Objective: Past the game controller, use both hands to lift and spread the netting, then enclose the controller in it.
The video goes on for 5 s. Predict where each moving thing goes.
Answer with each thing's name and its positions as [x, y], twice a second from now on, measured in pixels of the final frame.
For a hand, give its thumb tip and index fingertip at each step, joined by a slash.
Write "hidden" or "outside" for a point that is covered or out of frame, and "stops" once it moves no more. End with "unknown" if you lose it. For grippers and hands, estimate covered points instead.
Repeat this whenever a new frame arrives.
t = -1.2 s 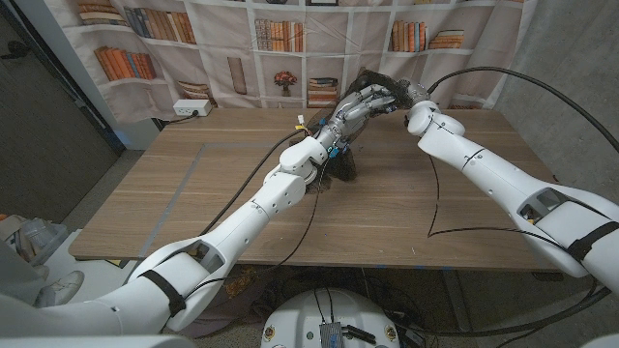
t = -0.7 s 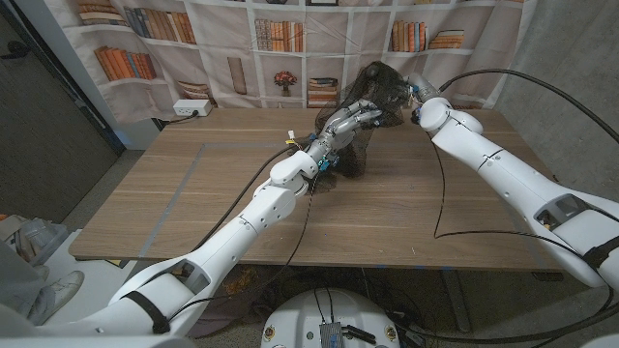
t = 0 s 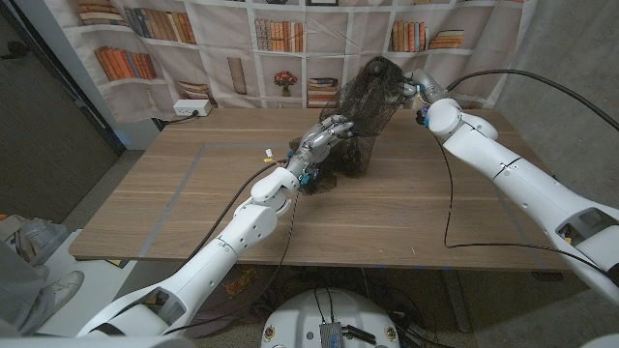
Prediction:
black mesh netting: [350, 127] [346, 130] [341, 131] [337, 132] [336, 132] [334, 133] [333, 135] [330, 138] [324, 144] [319, 150] [315, 156]
dark game controller: [380, 72] [380, 71] [379, 72] [376, 74] [373, 77] [370, 80] [369, 83] [367, 90] [360, 104] [346, 125] [336, 140]
left hand: [352, 125]/[345, 118] [325, 127]/[318, 121] [303, 122]/[296, 117] [289, 118]/[282, 113] [280, 114]/[273, 109] [274, 111]/[267, 107] [273, 111]/[266, 107] [271, 108]/[264, 104] [274, 102]/[266, 98] [278, 99]/[272, 94] [282, 92]/[276, 86]
right hand: [395, 95]/[389, 78] [393, 94]/[389, 78] [390, 96]/[387, 80] [387, 99]/[386, 82] [384, 102]/[383, 85] [381, 104]/[382, 88] [380, 107]/[382, 91] [376, 113]/[379, 96] [370, 123]/[371, 105] [360, 137]/[362, 116] [352, 146]/[354, 124]

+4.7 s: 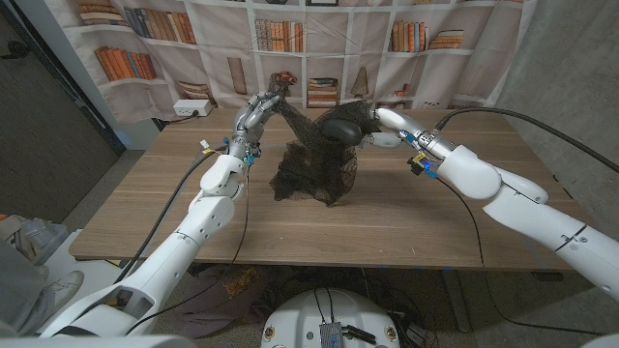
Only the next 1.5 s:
dark game controller: [341, 131] [332, 146] [325, 162] [318, 178]
left hand: [280, 98]/[274, 93] [284, 88]/[278, 82] [291, 86]/[284, 80] [297, 84]/[290, 77]
right hand: [357, 141]/[359, 119] [349, 149]/[350, 127] [344, 160]/[344, 139] [339, 172]/[339, 150]

